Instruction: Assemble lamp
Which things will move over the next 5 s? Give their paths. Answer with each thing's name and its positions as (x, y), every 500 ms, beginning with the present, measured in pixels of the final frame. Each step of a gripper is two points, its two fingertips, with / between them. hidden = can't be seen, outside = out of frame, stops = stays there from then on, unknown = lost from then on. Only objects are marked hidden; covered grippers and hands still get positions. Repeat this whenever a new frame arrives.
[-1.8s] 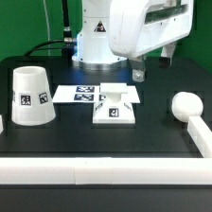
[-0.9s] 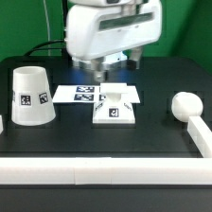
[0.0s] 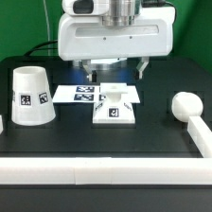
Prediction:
white lamp base: (114, 105) (114, 105) (114, 105) (114, 105) (113, 105) (118, 111) (139, 127) (157, 136) (174, 142) (175, 143) (176, 144)
gripper: (96, 81)/(133, 79) (99, 82)/(136, 81) (95, 90)/(130, 88) (95, 94)/(129, 93) (99, 94)/(125, 93) (101, 96)/(127, 95) (122, 114)/(152, 112) (142, 124)/(174, 121) (159, 131)/(192, 127) (160, 132)/(199, 128) (152, 122)/(195, 117)

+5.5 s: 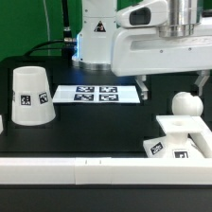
white light bulb: (187, 107) (187, 107) (187, 107) (187, 107) (187, 107) (187, 107) (187, 107) (187, 107) (187, 107) (180, 89) (180, 83)
gripper: (150, 100)/(190, 96) (171, 96)/(210, 93) (170, 98)/(210, 96) (167, 96)/(206, 95) (168, 95)/(207, 94) (171, 96)/(208, 96) (167, 106)/(204, 106) (168, 112)/(203, 112) (170, 112)/(199, 112) (163, 100)/(194, 97) (164, 90)/(196, 86)

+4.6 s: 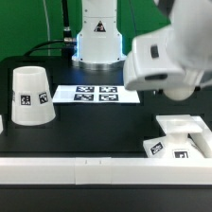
white light bulb: (178, 85) (181, 82) (176, 70) (170, 65) (167, 68) (180, 72) (185, 76) (184, 83) (182, 92) stops
gripper: (162, 92)/(194, 89) (164, 92)/(197, 88) (155, 70)/(191, 62) (154, 69)/(191, 63) (149, 66)/(188, 63) (168, 70)/(205, 67) (169, 72)/(205, 69) (170, 79)/(206, 76) (167, 88)/(202, 85) (167, 88)/(202, 86) (164, 81)/(207, 78)

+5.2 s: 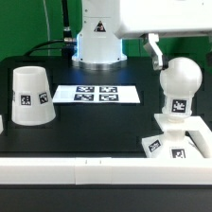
gripper: (166, 69)/(210, 66) (168, 69)/(210, 65) (169, 78)/(210, 70) (162, 88)/(202, 80) (160, 87)/(195, 80) (162, 86)/(194, 80) (163, 84)/(202, 82) (168, 81)/(206, 85) (172, 80)/(205, 87) (167, 81)/outside (162, 85)/(210, 83)

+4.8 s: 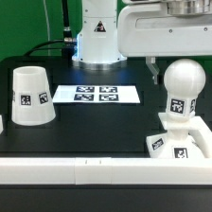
gripper: (165, 83)/outside (161, 88)/(205, 83) (171, 90)/(201, 82) (182, 92)/(194, 80) (182, 92)/(188, 82) (177, 92)/(193, 83) (168, 90)/(200, 85) (162, 88)/(201, 87) (162, 87)/(198, 89) (168, 85)/(196, 91) (164, 84)/(207, 88)

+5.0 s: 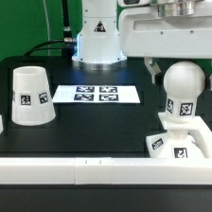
white light bulb: (183, 94) (183, 94) (183, 94) (183, 94) (183, 94) (183, 94) (183, 94) (184, 94) (185, 93) (183, 94) (179, 94)
gripper: (164, 84)/(207, 88) (162, 86)/(210, 85) (165, 88)/(207, 82) (171, 89)/(200, 81) (181, 92)/(188, 82) (190, 95)/(178, 85) (188, 95)/(177, 86) (180, 94)/(185, 86) (170, 91)/(196, 86) (165, 90)/(198, 88) (158, 89)/(197, 90)

